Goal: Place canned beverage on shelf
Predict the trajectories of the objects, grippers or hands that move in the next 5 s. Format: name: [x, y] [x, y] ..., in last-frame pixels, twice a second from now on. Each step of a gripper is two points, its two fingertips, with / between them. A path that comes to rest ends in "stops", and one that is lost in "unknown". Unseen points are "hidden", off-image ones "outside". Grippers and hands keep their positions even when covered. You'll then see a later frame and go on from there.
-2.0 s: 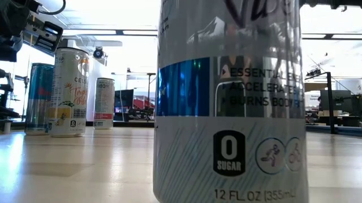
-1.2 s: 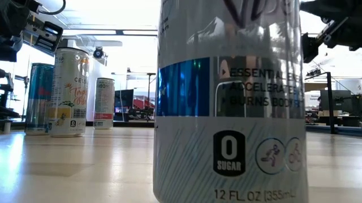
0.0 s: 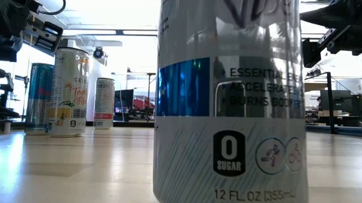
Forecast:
robot's left gripper: outside outside [56, 6]/[56, 6] [83, 3]/[83, 3] outside outside [157, 15]/[157, 15] [142, 22]/[142, 22] [131, 24]/[131, 24] [136, 20]/[136, 20] [139, 17]/[139, 17]

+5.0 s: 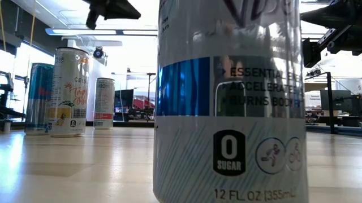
robot's left gripper: [140, 16]/[140, 16] [141, 24]/[141, 24] [118, 48]/[118, 48] [111, 56]/[111, 56] [102, 58]/[102, 58] [102, 65]/[104, 63] [96, 69]/[103, 67] [98, 68]/[107, 65] [104, 74]/[111, 72] [105, 69]/[111, 68] [105, 70]/[114, 67]

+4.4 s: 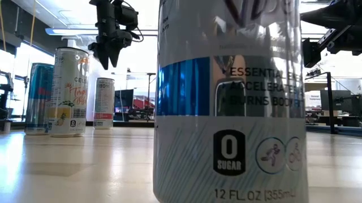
robot's left gripper: [107, 70]/[113, 68] [104, 70]/[113, 68] [101, 75]/[110, 73] [104, 79]/[114, 77] [97, 83]/[108, 82] [105, 78]/[115, 76] [102, 77]/[113, 76] [100, 82]/[113, 82] [104, 86]/[115, 85] [101, 86]/[109, 86] [110, 80]/[108, 76]

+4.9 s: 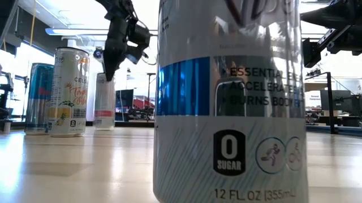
white and pink Celsius Peach Vibe can: [105, 101] [117, 95] [129, 89] [121, 96] [130, 101] [148, 101] stops
robot's left gripper: [108, 84]/[108, 80] [125, 71]/[115, 68] [144, 67]/[128, 66] [134, 79]/[117, 76] [140, 80]/[122, 78] [160, 79]/[143, 81] [159, 80]/[142, 81] [160, 79]/[142, 80] [164, 79]/[142, 80] [163, 77]/[139, 78] [146, 50]/[122, 45]

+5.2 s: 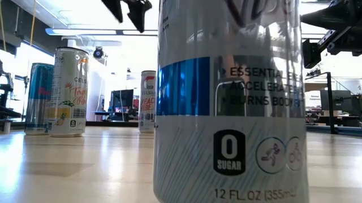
white and pink Celsius Peach Vibe can: [150, 101] [150, 101] [150, 101] [150, 101] [150, 101] [150, 101] [150, 101] [150, 101] [150, 101] [151, 101] [155, 86]
robot's left gripper: [142, 33]/[123, 25] [144, 34]/[157, 39] [143, 33]/[168, 35] [134, 59]/[159, 55] [138, 65]/[163, 63] [140, 73]/[164, 71] [140, 75]/[164, 76] [140, 79]/[164, 81] [141, 79]/[164, 79] [145, 80]/[160, 79] [153, 64]/[167, 64]
robot's right gripper: [297, 20]/[279, 46] [296, 25]/[278, 49] [296, 26]/[278, 50] [296, 28]/[279, 51] [296, 28]/[279, 51] [295, 31]/[279, 53] stops

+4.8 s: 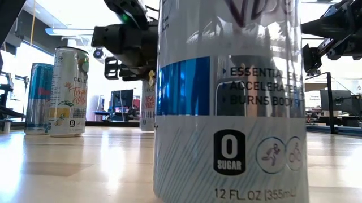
white and pink Celsius Peach Vibe can: [152, 100] [160, 65] hidden hidden hidden hidden hidden hidden hidden hidden hidden
robot's left gripper: [148, 77]/[163, 76] [155, 40]/[170, 39] [174, 20]/[187, 18] [193, 22]/[205, 18] [199, 35]/[208, 31] [199, 44]/[207, 40] [203, 48]/[212, 44] stops

